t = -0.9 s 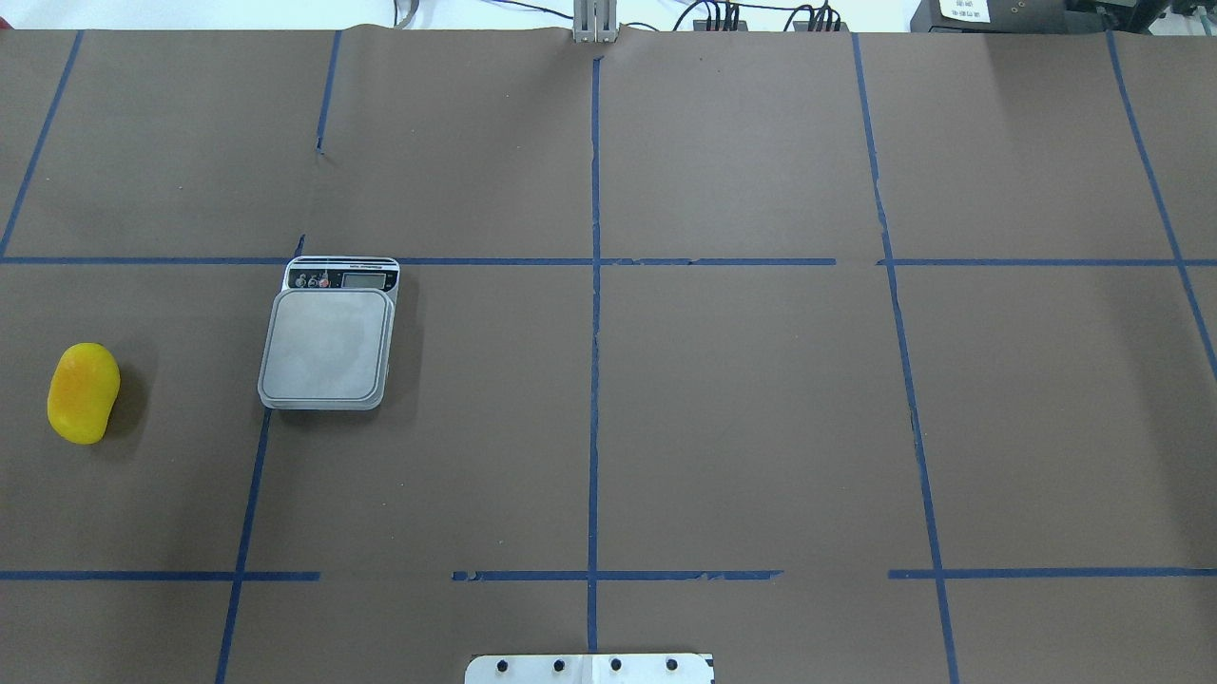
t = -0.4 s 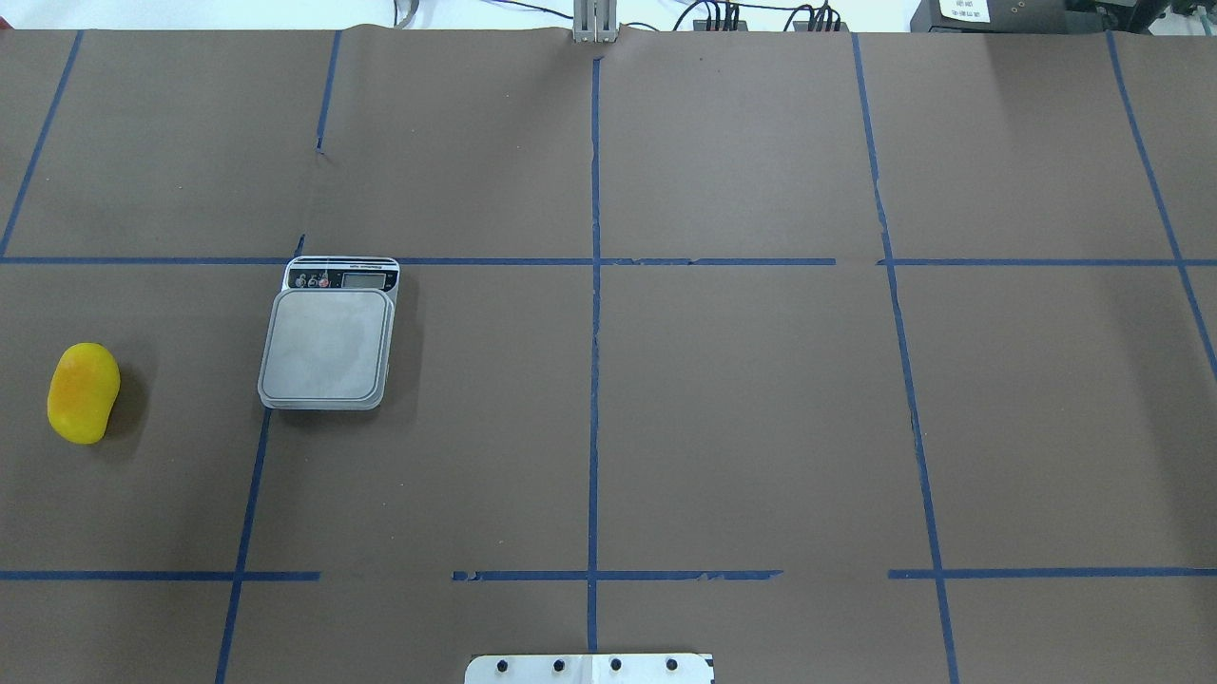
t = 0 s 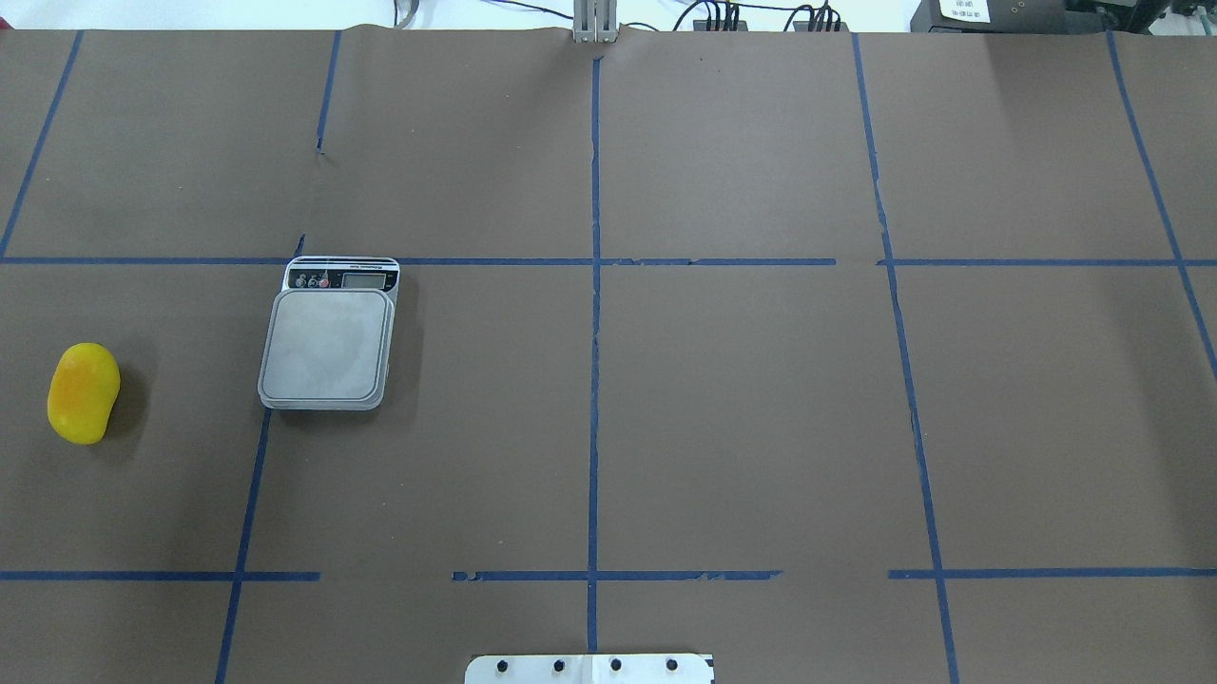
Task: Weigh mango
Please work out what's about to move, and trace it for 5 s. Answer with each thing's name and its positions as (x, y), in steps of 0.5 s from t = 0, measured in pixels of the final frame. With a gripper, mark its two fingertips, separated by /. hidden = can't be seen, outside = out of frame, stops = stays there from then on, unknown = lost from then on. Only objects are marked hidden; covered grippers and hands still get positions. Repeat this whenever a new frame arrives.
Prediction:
yellow mango: (84, 393) (84, 393) (84, 393) (86, 392) (95, 388) (104, 383) (139, 375) (233, 358) (314, 344) stops
robot's left gripper: outside outside (4, 339)/(76, 341) (34, 379)/(106, 379) (41, 390)/(111, 391) (56, 394)/(114, 396) (114, 368)/(162, 369) (245, 334)/(295, 329) (292, 350)/(341, 346) (296, 350)/(346, 346) (245, 292)/(319, 291)

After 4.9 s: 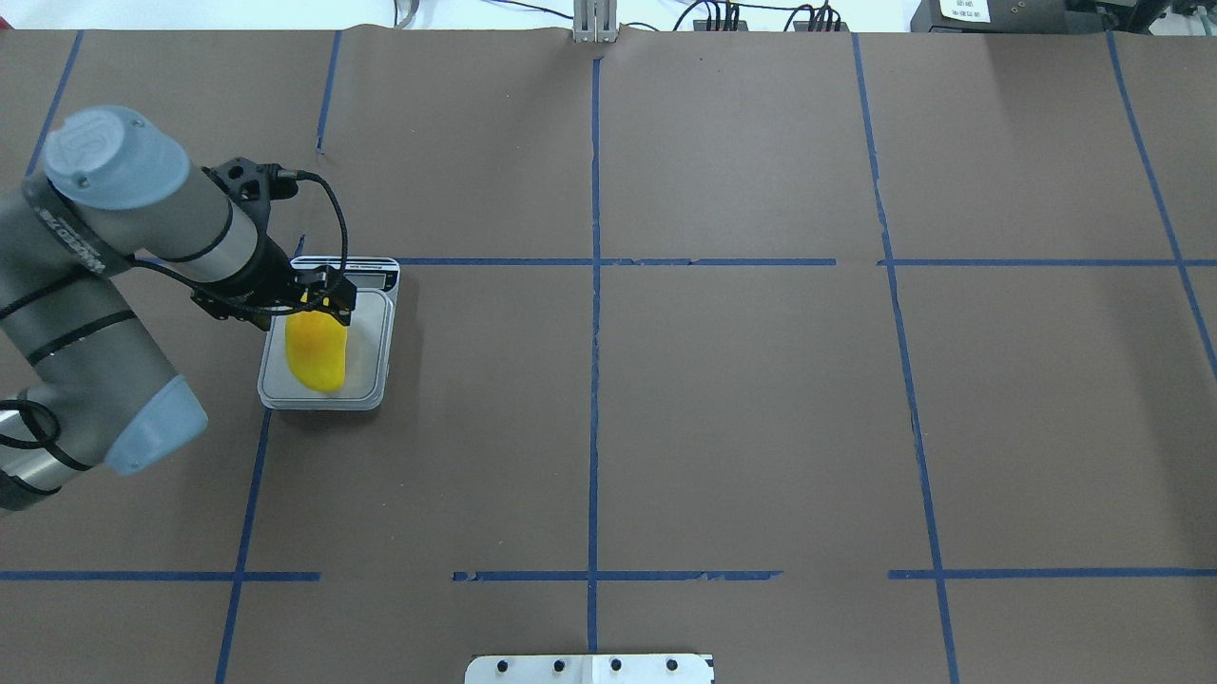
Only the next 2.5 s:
robot's left gripper: (267, 319)/(340, 316) (76, 196)/(159, 205) outside outside outside outside

